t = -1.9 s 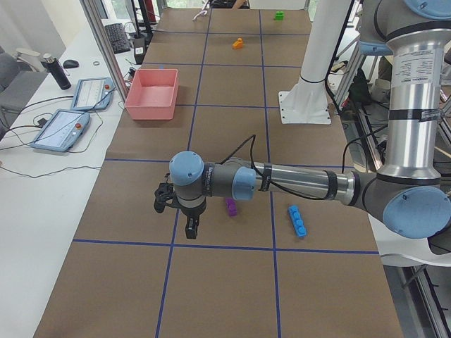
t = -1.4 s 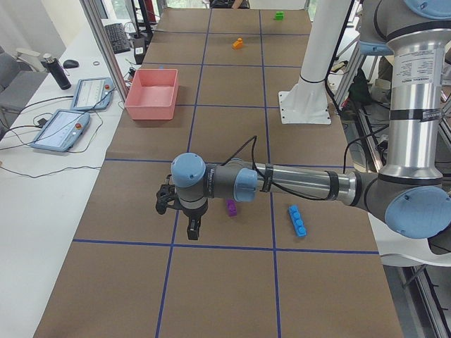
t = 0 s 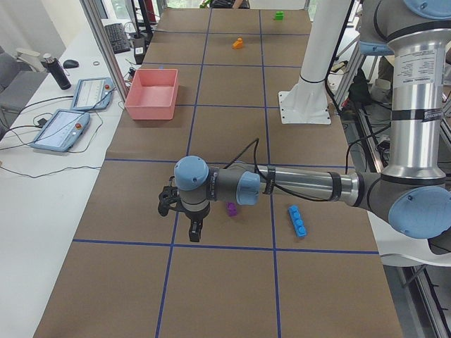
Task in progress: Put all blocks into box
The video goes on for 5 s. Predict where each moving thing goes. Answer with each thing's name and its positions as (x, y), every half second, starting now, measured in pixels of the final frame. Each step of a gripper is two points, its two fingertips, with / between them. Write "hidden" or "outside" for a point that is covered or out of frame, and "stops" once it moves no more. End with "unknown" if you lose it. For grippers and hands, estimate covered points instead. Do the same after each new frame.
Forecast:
green block: (279, 15) (279, 15) (279, 15) (279, 15) (279, 15) (277, 16) (275, 16) (274, 16) (252, 19) (229, 22) (206, 24)
robot's left gripper: (197, 237)/(202, 212) (196, 232)/(201, 208) (195, 228)/(201, 204) (194, 223)/(201, 199) (195, 219)/(202, 195) (197, 218)/(203, 194) (197, 216)/(203, 193) (198, 208)/(206, 186) (215, 199)/(225, 180) (250, 215)/(266, 201) (273, 215)/(291, 206)
robot's right gripper: (231, 9)/(232, 4) (239, 11)/(240, 7) (258, 13)/(257, 8) (273, 17)/(271, 13) (277, 17)/(276, 12) (279, 17)/(278, 12) (281, 18)/(280, 14) (276, 18)/(276, 16) (248, 8)/(248, 6) (224, 10)/(224, 9) (207, 24)/(208, 22)

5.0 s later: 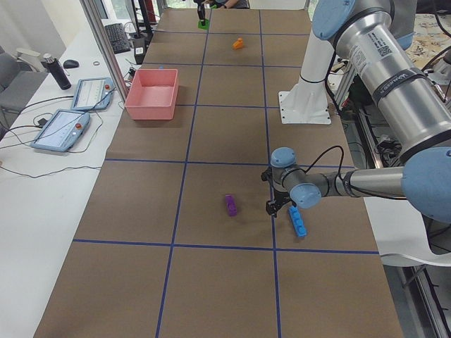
green block: (204, 25) (190, 39) (177, 53) (169, 67) (167, 79) (165, 92) (164, 97) stops
long blue block: (297, 220) (297, 220) (297, 220) (283, 210) (257, 190) (231, 170) (201, 139) (168, 99) (156, 89) (157, 95) (158, 101)
robot's left gripper: (274, 216)/(292, 206) (283, 218)/(301, 211) (287, 222)/(304, 215) (293, 223)/(300, 220) (285, 212)/(292, 209) (237, 181)/(242, 177) (192, 137)/(196, 132) (162, 97)/(164, 92) (153, 88)/(153, 83) (154, 89)/(154, 84) (154, 90)/(155, 78)
robot's right gripper: (206, 26)/(206, 24) (185, 44)/(187, 42) (178, 57)/(179, 55) (164, 69)/(167, 67) (161, 78)/(164, 76) (158, 75)/(164, 70) (163, 54)/(170, 50) (189, 37)/(192, 34) (223, 32)/(223, 29) (240, 36)/(238, 32) (243, 42)/(239, 37)

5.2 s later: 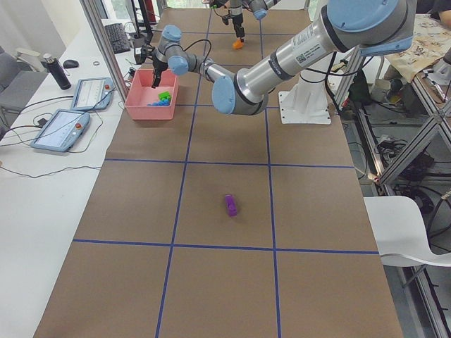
orange block: (237, 44) (237, 44) (222, 45) (205, 45) (188, 48) (173, 61) (157, 73) (159, 85) (159, 89) stops
purple block: (230, 205) (230, 205) (230, 205) (230, 205) (230, 205) (230, 205) (230, 205) (230, 205) (225, 197) (218, 184) (210, 171)
robot's left gripper: (153, 89)/(155, 76) (155, 93)/(158, 81) (169, 131)/(178, 119) (190, 164)/(204, 154) (202, 181)/(219, 172) (207, 184)/(226, 176) (216, 192)/(236, 187) (223, 202)/(242, 196) (222, 206)/(242, 201) (227, 206)/(236, 204) (209, 176)/(215, 174)
robot's right gripper: (243, 43)/(239, 38) (243, 45)/(239, 41) (242, 45)/(240, 44) (231, 45)/(230, 44) (190, 48)/(191, 46) (165, 66)/(167, 64) (161, 76)/(164, 74) (155, 72)/(162, 66) (153, 59)/(160, 54) (156, 55)/(162, 50) (160, 59)/(165, 52)

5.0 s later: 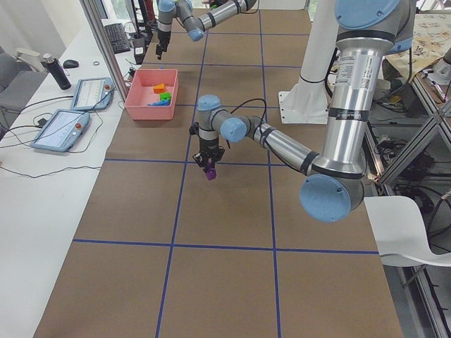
purple block: (209, 170) (191, 143) (178, 124) (166, 109) (155, 94) (154, 95) (154, 98) hidden hidden hidden hidden
small blue block: (161, 70) (161, 70) hidden hidden hidden hidden hidden hidden hidden hidden (170, 84)
robot's left gripper: (206, 173)/(213, 170) (186, 140)/(192, 137) (181, 133)/(186, 130) (167, 111)/(171, 108) (155, 96)/(158, 93) (148, 91)/(151, 87) (152, 92)/(156, 86) (150, 99)/(159, 88) (147, 126)/(158, 114) (154, 161)/(166, 147) (164, 190)/(174, 172)
robot's right gripper: (160, 59)/(166, 52) (163, 69)/(168, 61) (163, 74)/(167, 65) (161, 75)/(165, 67) (162, 76)/(165, 70) (161, 73)/(162, 69) (150, 63)/(152, 60) (149, 66)/(152, 63) (162, 78)/(165, 74) (178, 60)/(183, 53) (198, 31)/(200, 25)

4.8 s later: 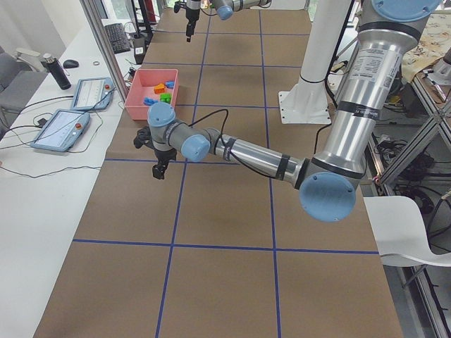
robot's left gripper: (162, 177)/(173, 160) (160, 208)/(170, 188) (163, 227)/(172, 204) (182, 235)/(189, 211) (181, 229)/(188, 206) (188, 228)/(193, 204) (197, 224)/(202, 201) (199, 224)/(204, 200) stops
robot's right gripper: (189, 43)/(192, 36) (208, 20)/(208, 14) (215, 13)/(216, 7) (217, 15)/(217, 9) stops

